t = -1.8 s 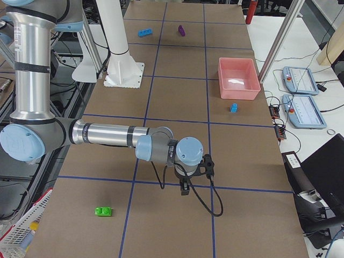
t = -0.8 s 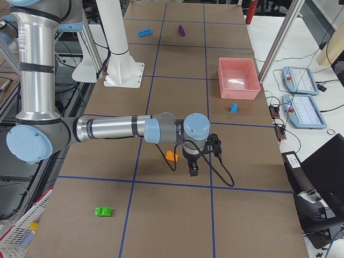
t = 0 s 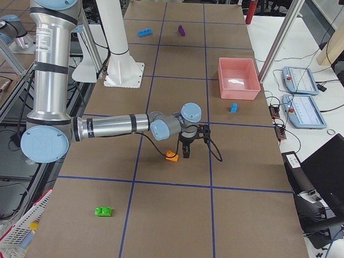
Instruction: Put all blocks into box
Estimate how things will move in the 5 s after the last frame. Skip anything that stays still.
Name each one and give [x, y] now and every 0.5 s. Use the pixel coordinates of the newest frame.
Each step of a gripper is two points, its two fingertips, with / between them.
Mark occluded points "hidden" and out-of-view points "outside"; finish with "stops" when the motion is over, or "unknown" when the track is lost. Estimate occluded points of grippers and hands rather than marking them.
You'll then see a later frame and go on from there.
orange block: [172, 156] [173, 156] [173, 155] [174, 155] [183, 145] [202, 117] [215, 97] [225, 79] [233, 67] [238, 69] [240, 69]
robot's left gripper: outside outside outside outside outside/[191, 2] [188, 9]/[183, 13] [184, 18]/[177, 22] [184, 24]/[176, 27] [185, 27]/[178, 30] [184, 29]/[177, 32] [183, 30]/[176, 33]
robot's right gripper: [184, 141]/[185, 156] [177, 145]/[177, 159] [170, 149]/[170, 161] [170, 153]/[170, 158] [180, 142]/[179, 148] [198, 115]/[197, 121] [212, 85]/[211, 90] [221, 69]/[220, 74] [229, 65]/[229, 70] [233, 68]/[234, 72] [235, 69]/[236, 73]

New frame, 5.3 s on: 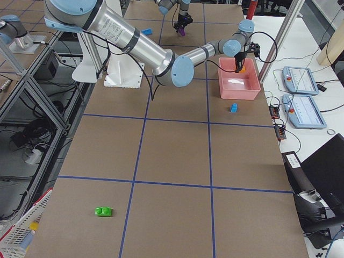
orange block: [241, 69] [233, 79] [230, 83] [230, 83] [230, 83] hidden hidden hidden hidden hidden hidden
purple block: [182, 31] [181, 29] [191, 27] [207, 27] [223, 26] [231, 33] [233, 45] [234, 56] [232, 64] [231, 72] [235, 71]
small blue block: [234, 108] [234, 108] [234, 108] [234, 108] [234, 108] [234, 108] [234, 108] [235, 108] [238, 107] [241, 105] [244, 94]
robot's left gripper: [182, 31]/[176, 33] [180, 31]/[177, 32] [185, 23]/[183, 24] [202, 15]/[201, 16] [222, 20]/[222, 21] [229, 41]/[229, 43] [231, 55]/[232, 56] [231, 58]/[232, 60] [233, 62]/[234, 64] [232, 62]/[234, 65] [231, 56]/[233, 61]
robot's right gripper: [236, 69]/[237, 73] [239, 59]/[240, 69] [245, 52]/[245, 62] [242, 70]/[246, 81] [234, 86]/[238, 96] [234, 96]/[238, 106] [234, 100]/[238, 110] [233, 102]/[237, 111] [235, 107]/[237, 112] [242, 104]/[243, 108] [251, 81]/[252, 85]

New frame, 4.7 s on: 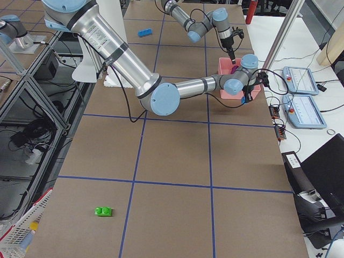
small blue block: [245, 99] [243, 90] [242, 80] [240, 74] [237, 77] [235, 80] stops
robot's left gripper: [232, 59]/[234, 65] [229, 50]/[230, 57] [215, 34]/[213, 40] [193, 21]/[191, 27] [176, 13]/[177, 19] [159, 23]/[161, 28] [147, 28]/[149, 34] [144, 27]/[146, 34] [142, 29]/[143, 35] [142, 31]/[142, 35] [142, 29]/[143, 31]
robot's right gripper: [246, 97]/[247, 102] [251, 72]/[252, 77] [245, 68]/[246, 72] [243, 68]/[245, 75] [241, 65]/[244, 75] [237, 66]/[239, 76] [227, 70]/[229, 81] [214, 81]/[216, 93] [207, 92]/[211, 104] [204, 99]/[208, 111] [200, 110]/[205, 122]

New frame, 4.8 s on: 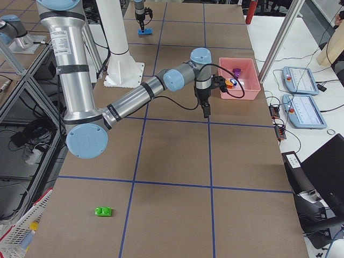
long blue block: [145, 32] [149, 26] [156, 22] [167, 23] [182, 29] [193, 34] [202, 39] [210, 43] [220, 49] [231, 55] [238, 62]
robot's left gripper: [142, 31]/[142, 33] [144, 25]/[145, 27] [152, 21]/[153, 22] [163, 23]/[164, 24] [180, 29]/[181, 30] [190, 35]/[192, 36] [195, 38]/[197, 40] [205, 45]/[207, 46] [217, 49]/[219, 51] [230, 56]/[233, 57] [234, 62]/[237, 63]
robot's right gripper: [202, 105]/[206, 118] [194, 123]/[199, 137] [176, 144]/[180, 160] [155, 160]/[157, 178] [133, 189]/[133, 207] [120, 202]/[118, 221] [115, 202]/[113, 221] [111, 202]/[108, 222] [109, 204]/[108, 215] [112, 200]/[112, 207] [127, 179]/[127, 186]

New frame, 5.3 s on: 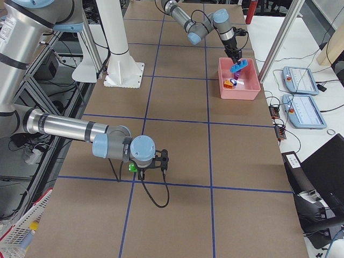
long blue block: [239, 66] [238, 73] [238, 80] [238, 80] [238, 80] [241, 82] [244, 83] [246, 85] stops
green block: [137, 167] [176, 132] [213, 97] [226, 77] [237, 61] [233, 65] [229, 70] [225, 74] stops
robot's left gripper: [235, 64]/[239, 65] [232, 64]/[239, 66] [231, 52]/[238, 56] [228, 37]/[233, 42] [219, 28]/[222, 34] [211, 23]/[212, 29] [206, 19]/[207, 25] [202, 7]/[201, 14] outside/[201, 0] outside outside
robot's right gripper: [143, 164]/[142, 171] [188, 135]/[188, 142] [218, 92]/[218, 98] [230, 63]/[229, 67] [241, 60]/[241, 64] [240, 66]/[240, 69] [239, 61]/[241, 70] [240, 57]/[245, 66] [235, 85]/[242, 96] [215, 130]/[221, 144] [208, 149]/[211, 165]

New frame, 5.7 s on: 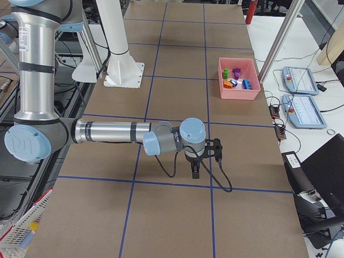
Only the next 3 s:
robot's right gripper: [195, 156]/[196, 175] [183, 165]/[184, 185] stops

